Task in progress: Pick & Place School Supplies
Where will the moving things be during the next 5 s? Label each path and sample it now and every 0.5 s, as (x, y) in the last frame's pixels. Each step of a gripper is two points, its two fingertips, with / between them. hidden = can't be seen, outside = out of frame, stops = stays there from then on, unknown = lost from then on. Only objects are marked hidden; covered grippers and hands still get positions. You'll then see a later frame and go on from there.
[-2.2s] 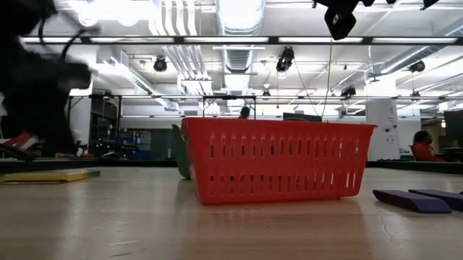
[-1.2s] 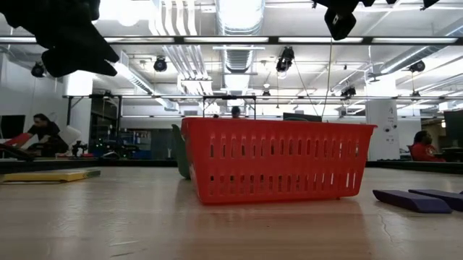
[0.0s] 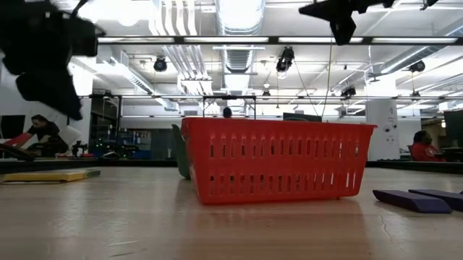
yellow Crayola crayon box: (48, 176) (61, 179) (74, 182) (86, 187) (88, 190) (88, 191) (79, 194) (66, 199) (61, 209) (90, 225) (90, 225)
red plastic basket: (278, 160) (278, 160) (278, 160) (278, 160) (278, 160) (278, 160) (278, 160) (278, 160) (279, 160) (284, 160) (288, 160)
robot's left gripper: (81, 115)/(80, 104) (59, 149)/(59, 151) (69, 181)/(65, 186) (73, 225)/(62, 227) (88, 207)/(71, 204) (143, 102)/(123, 102) (109, 161)/(68, 167) (77, 207)/outside (66, 197)/outside (121, 237)/outside (111, 130)/outside
robot's right gripper: outside/(299, 9) (298, 9)/(299, 19) (298, 10)/(299, 20) (303, 25)/(305, 35) (303, 7)/(302, 22) (298, 8)/(298, 24) outside/(301, 15) outside/(297, 17) outside/(289, 11) outside outside

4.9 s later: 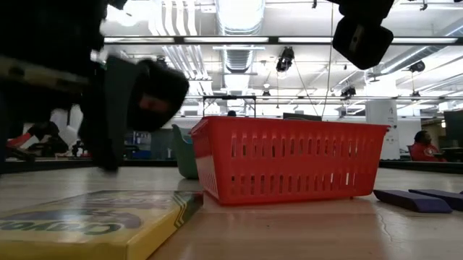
yellow Crayola crayon box: (90, 225) (90, 225) (90, 225) (90, 225) (90, 225) (90, 225) (90, 225) (100, 226) (124, 229) (162, 230) (171, 230)
robot's left gripper: (106, 172)/outside (87, 67)/outside (68, 49)/outside (72, 59)/outside (35, 156)/outside (27, 158)/outside (29, 159)/outside (10, 211)/outside (24, 242)/outside (102, 210)/(30, 191) (83, 216)/(5, 190)
robot's right gripper: outside outside outside outside/(268, 3) (157, 42)/(180, 84) (189, 99)/(209, 121) (218, 82)/(235, 107) (180, 119)/(200, 135) (179, 116)/(199, 134) (180, 140)/(201, 158) (188, 126)/(209, 151)

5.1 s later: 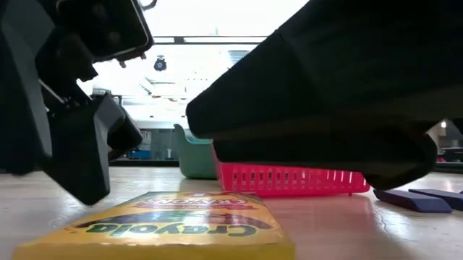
yellow Crayola crayon box: (171, 230) (171, 230) (171, 230) (173, 230) (175, 228) (176, 226) (176, 227) (176, 224) (178, 220) (180, 214) (184, 212)
robot's left gripper: (89, 202)/(12, 167) (87, 196)/(35, 146) (79, 199)/(50, 139) (73, 217)/(48, 162) (109, 189)/(95, 120) (104, 198)/(105, 127) (99, 206)/(110, 138) (93, 225)/(107, 170) (96, 223)/(111, 166) (144, 204)/(162, 152) (161, 227)/(179, 177)
robot's right gripper: (191, 121)/(212, 145) (214, 156)/(231, 169) (221, 172)/(237, 182) (233, 204)/(248, 211) (239, 218)/(255, 220) (247, 229)/(263, 228) (252, 239)/(267, 235) (266, 255)/(279, 249) outside/(288, 256) outside/(288, 256) (275, 259)/(287, 252)

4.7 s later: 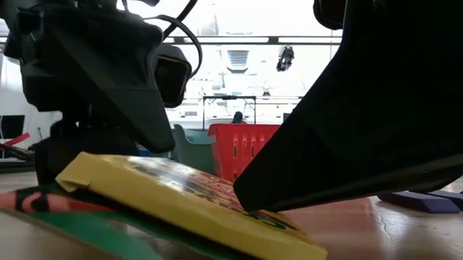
yellow Crayola crayon box: (181, 212) (186, 212) (191, 212) (198, 213) (206, 210) (214, 206) (221, 194) (221, 168) hidden hidden (241, 86)
robot's left gripper: (151, 205)/(167, 154) (157, 229)/(173, 178) (155, 229)/(168, 187) (157, 221)/(163, 202) (155, 220)/(161, 202) (154, 213)/(158, 200) (166, 184)/(169, 171) (180, 119)/(182, 101) outside outside (227, 80)/(229, 77)
robot's right gripper: outside/(287, 253) (275, 259)/(287, 252) (260, 220)/(273, 218) (257, 215)/(271, 214) (243, 49)/(256, 75) outside outside outside (353, 6)/(354, 13) outside outside

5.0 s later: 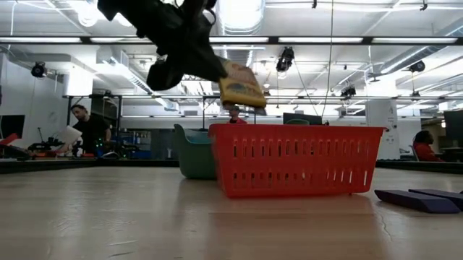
yellow Crayola crayon box: (241, 86) (239, 105) (238, 117) (238, 122) (233, 139) hidden hidden hidden hidden hidden hidden
robot's left gripper: (225, 83)/(228, 80) (213, 111)/(216, 108) (222, 121)/(225, 117) (229, 123)/(231, 120) (225, 130)/(229, 125) (212, 145)/(221, 135) (227, 126)/(239, 113) (252, 92)/(262, 75) (282, 23)/(286, 6) outside outside
robot's right gripper: outside outside outside outside (355, 14)/(358, 19) (356, 16)/(358, 21) (356, 16)/(358, 21) (356, 16)/(358, 21) (357, 17)/(359, 22) (356, 13)/(359, 20) (347, 1)/(351, 11)

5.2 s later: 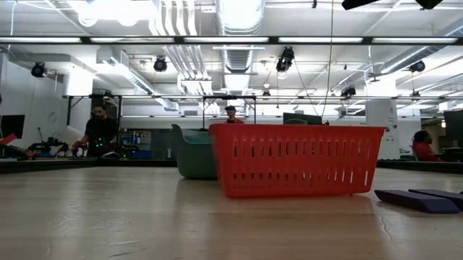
robot's left gripper: outside (163, 9)/(158, 4) (150, 42)/(144, 38) (150, 43)/(144, 42) (150, 44)/(144, 43) stops
robot's right gripper: outside/(344, 8) outside/(327, 3) (321, 0)/(329, 13) outside outside outside outside outside outside outside outside

